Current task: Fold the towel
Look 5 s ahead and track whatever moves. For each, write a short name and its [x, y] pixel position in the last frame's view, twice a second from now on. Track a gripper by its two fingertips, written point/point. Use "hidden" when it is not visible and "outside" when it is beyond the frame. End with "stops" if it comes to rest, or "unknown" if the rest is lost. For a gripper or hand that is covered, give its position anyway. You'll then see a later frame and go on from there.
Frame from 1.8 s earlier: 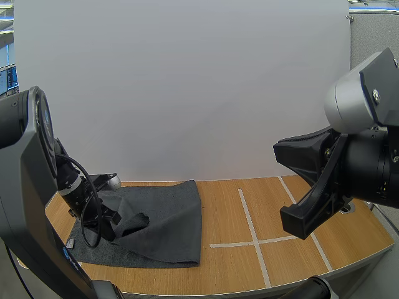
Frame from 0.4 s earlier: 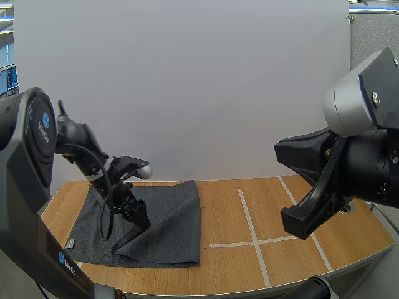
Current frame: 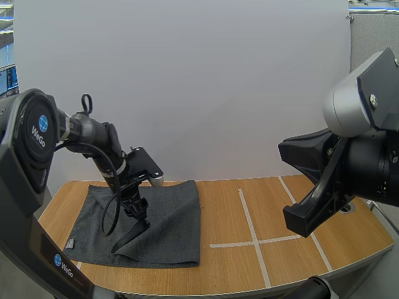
left gripper: [142, 224]/[147, 223] [143, 225]/[148, 223] [140, 234]/[149, 231] [143, 232]/[149, 230] [145, 230]/[149, 228] [128, 229]/[132, 227] [107, 228]/[111, 226] [86, 227]/[89, 225] [74, 233]/[77, 230] [68, 238]/[73, 234] [71, 232]/[76, 227]

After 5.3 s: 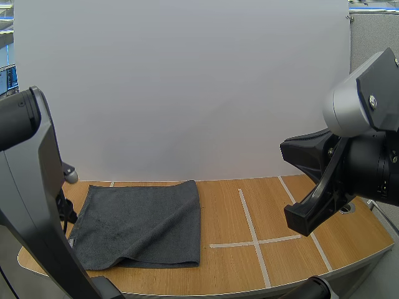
left gripper: [72, 223]/[77, 219] [77, 222]/[80, 218] [82, 220]/[85, 216] [87, 218]/[91, 214] [91, 223]/[94, 219] [85, 217]/[89, 213] [81, 209]/[84, 206] [82, 211]/[85, 207] [85, 204]/[88, 200] [89, 193]/[92, 189] [96, 194]/[99, 189]
right gripper: [284, 158]/[281, 145] [284, 158]/[281, 145] [284, 158]/[282, 145] [285, 158]/[282, 145] [285, 158]/[282, 145] [285, 158]/[283, 145] [288, 157]/[285, 144] [290, 156]/[287, 144] [290, 156]/[288, 143] stops

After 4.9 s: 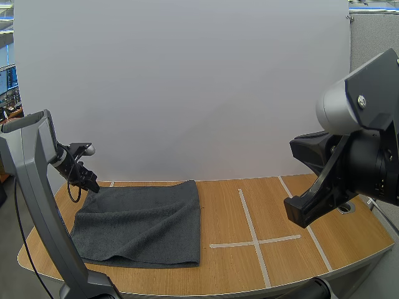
left gripper: [96, 192]/[99, 188] [97, 198]/[100, 194] [97, 200]/[100, 196] [95, 200]/[99, 196] [91, 195]/[94, 191] [89, 191]/[92, 187] [91, 190]/[94, 185] [95, 186]/[99, 181] [84, 218]/[87, 213] [72, 250]/[76, 245] [72, 252]/[76, 247]

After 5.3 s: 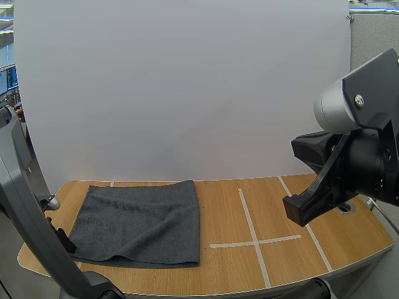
left gripper: [72, 253]/[76, 248] [71, 254]/[74, 249] [69, 254]/[72, 250] [63, 255]/[66, 251] [67, 251]/[71, 246] [67, 223]/[70, 218] [94, 204]/[97, 199] [105, 206]/[109, 201] [106, 213]/[109, 208] [104, 215]/[107, 210] [102, 214]/[105, 210]
right gripper: [294, 155]/[292, 142] [294, 155]/[292, 142] [294, 155]/[292, 142] [294, 155]/[292, 142] [294, 155]/[292, 142] [258, 162]/[255, 150] [211, 200]/[209, 193] [187, 223]/[184, 218] [184, 241]/[180, 236] [189, 252]/[185, 248] [194, 259]/[190, 255]

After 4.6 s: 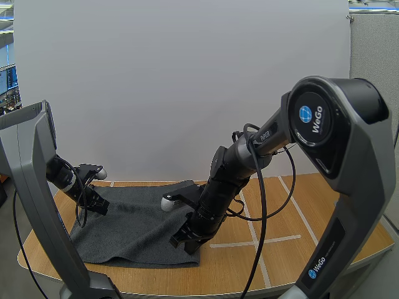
left gripper: [104, 215]/[107, 211] [102, 214]/[105, 209] [96, 213]/[100, 209] [95, 212]/[99, 208] [94, 211]/[97, 207] [87, 213]/[90, 209] [91, 186]/[94, 181] [90, 168]/[93, 163] [93, 155]/[97, 149] [116, 137]/[120, 131] [121, 119]/[127, 111]
right gripper: [190, 254]/[186, 250] [195, 260]/[191, 257] [197, 261]/[193, 257] [198, 262]/[194, 258] [199, 262]/[195, 258] [201, 262]/[196, 258] [199, 222]/[196, 218] [207, 198]/[204, 194] [207, 198]/[205, 194] [215, 202]/[213, 197] [213, 203]/[210, 199]

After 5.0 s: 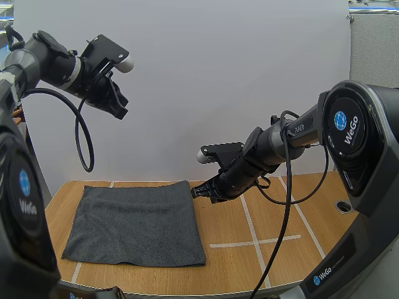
left gripper: [121, 119]/[127, 111] [129, 106]/[133, 98] [132, 105]/[134, 95] [135, 121]/[138, 111] [138, 138]/[141, 127] [157, 150]/[162, 138] [153, 160]/[157, 147] [124, 167]/[126, 154] [115, 175]/[116, 163] stops
right gripper: [213, 203]/[210, 199] [213, 201]/[210, 196] [203, 205]/[201, 200] [198, 209]/[196, 204] [192, 212]/[191, 207] [191, 213]/[189, 208] [190, 214]/[188, 209] [189, 213]/[188, 208] [189, 212]/[187, 207] [186, 217]/[184, 212] [194, 217]/[192, 212]

